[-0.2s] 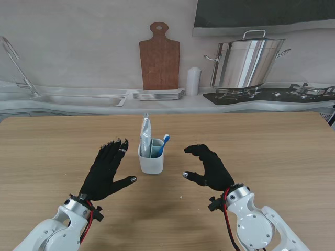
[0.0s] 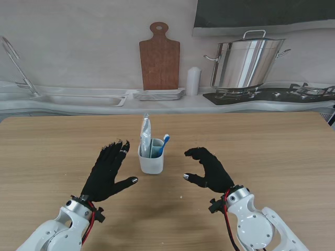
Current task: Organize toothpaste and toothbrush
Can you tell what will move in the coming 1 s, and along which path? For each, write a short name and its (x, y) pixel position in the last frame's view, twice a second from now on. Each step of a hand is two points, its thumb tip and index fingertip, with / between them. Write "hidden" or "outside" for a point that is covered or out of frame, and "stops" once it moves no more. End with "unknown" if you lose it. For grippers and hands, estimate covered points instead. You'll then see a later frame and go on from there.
right robot hand: (185, 176)/(186, 154) (189, 180)/(191, 158) (192, 187)/(194, 166)

